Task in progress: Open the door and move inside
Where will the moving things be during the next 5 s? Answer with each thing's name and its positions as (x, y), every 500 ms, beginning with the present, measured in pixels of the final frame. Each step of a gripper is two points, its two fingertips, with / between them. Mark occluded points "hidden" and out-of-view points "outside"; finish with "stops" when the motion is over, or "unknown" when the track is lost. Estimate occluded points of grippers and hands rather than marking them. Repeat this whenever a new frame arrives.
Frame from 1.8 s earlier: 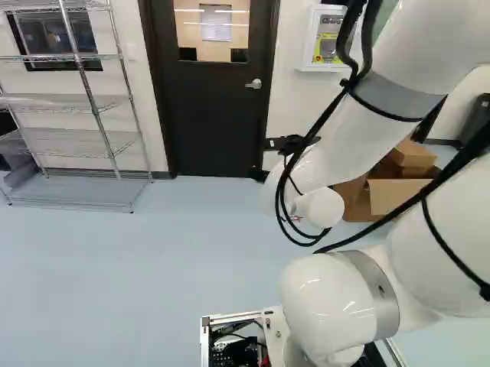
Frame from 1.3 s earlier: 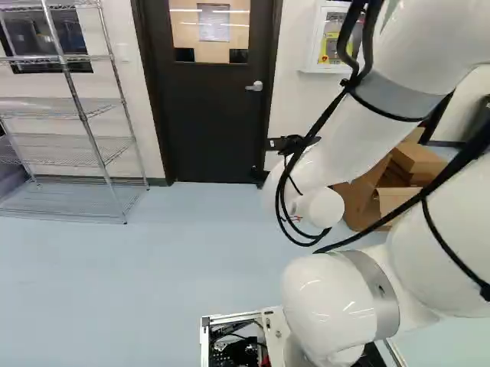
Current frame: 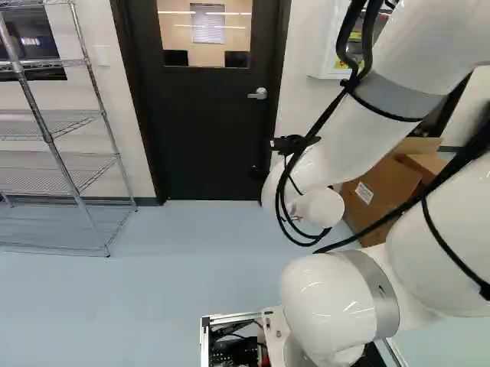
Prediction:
dark door with window: (206, 96) (207, 98) (202, 101) (196, 104) (194, 107) (196, 109) (197, 112) stops
robot's right gripper: (254, 166)/(287, 165) (254, 166)/(287, 165) (254, 166)/(287, 165) (254, 166)/(287, 165) (254, 166)/(287, 165) (254, 166)/(287, 165) (254, 166)/(287, 165) (252, 163)/(285, 161) (252, 152)/(284, 151) (251, 140)/(283, 139) (248, 128)/(280, 127)

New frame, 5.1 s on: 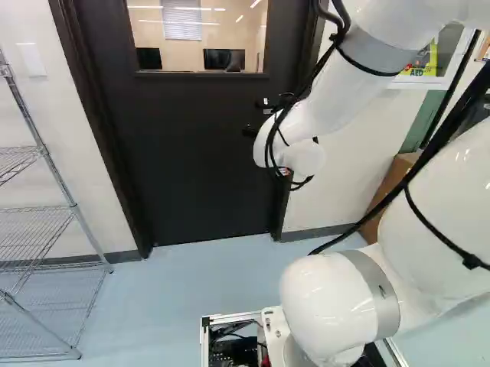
robot's right gripper: (248, 126)/(280, 125) (246, 114)/(277, 113) (245, 102)/(276, 102) (244, 99)/(273, 99) (242, 99)/(271, 99) (240, 103)/(267, 103) (240, 111)/(267, 111) (240, 119)/(267, 119) (240, 127)/(266, 126) (240, 130)/(266, 130) (245, 127)/(273, 127)

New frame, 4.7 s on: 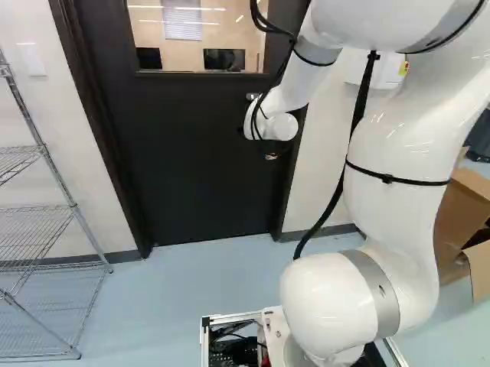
robot's right gripper: (242, 129)/(269, 129) (247, 125)/(276, 125) (249, 118)/(278, 118) (249, 108)/(278, 108) (249, 98)/(279, 99) (249, 100)/(277, 100) (249, 107)/(276, 107) (248, 115)/(275, 115) (248, 122)/(274, 122) (248, 125)/(274, 126) (250, 124)/(274, 128)

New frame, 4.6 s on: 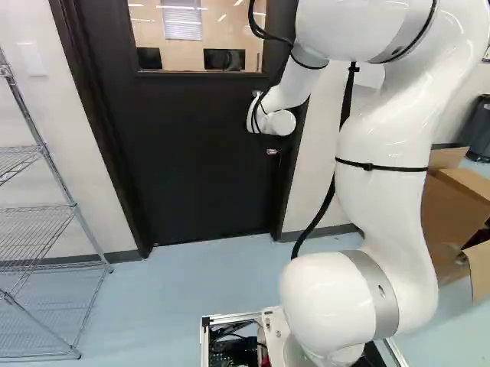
dark door with window: (198, 112) (197, 111) (196, 110) (196, 110) (195, 109) (193, 108) (190, 106) (187, 105) stops
robot's right gripper: (249, 125)/(275, 126) (250, 125)/(274, 129) (247, 125)/(271, 131) (243, 123)/(265, 129) (234, 122)/(257, 126) (220, 122)/(243, 121) (215, 120)/(236, 118) (214, 120)/(235, 117) (215, 122)/(237, 120) (218, 125)/(241, 122) (222, 128)/(246, 125)

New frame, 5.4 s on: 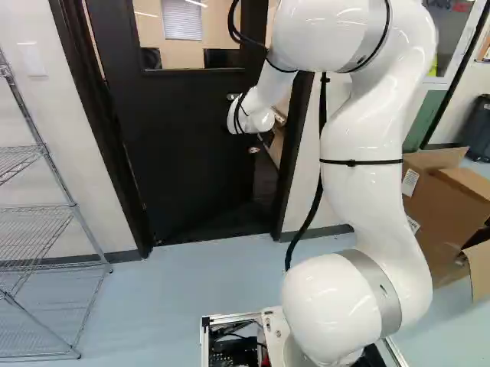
dark door with window: (185, 105) (185, 105) (185, 105) (185, 105) (185, 105) (185, 105) (186, 105) (189, 105) (193, 107) (198, 110) (200, 113)
robot's right gripper: (225, 129)/(250, 127) (230, 130)/(256, 128) (235, 132)/(262, 131) (242, 134)/(270, 133) (247, 134)/(277, 133) stops

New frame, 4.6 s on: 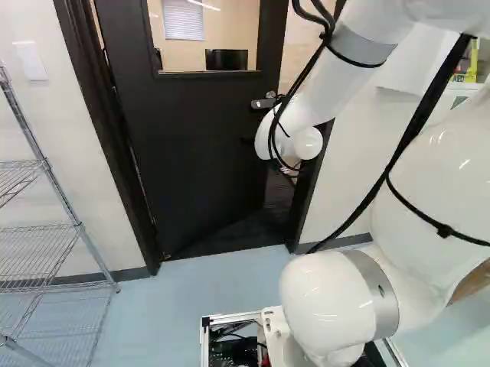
dark door with window: (199, 110) (201, 113) (203, 116) (204, 120) (206, 124) (206, 126) (207, 126) (207, 126) (207, 126) (206, 126) (202, 125)
robot's right gripper: (245, 137)/(275, 133) (245, 137)/(275, 133) (245, 137)/(275, 133) (245, 137)/(275, 133) (245, 137)/(275, 133) (244, 137)/(274, 133) (245, 136)/(274, 133) (245, 134)/(274, 133) (243, 135)/(272, 135) (238, 134)/(267, 135) (232, 133)/(260, 133)

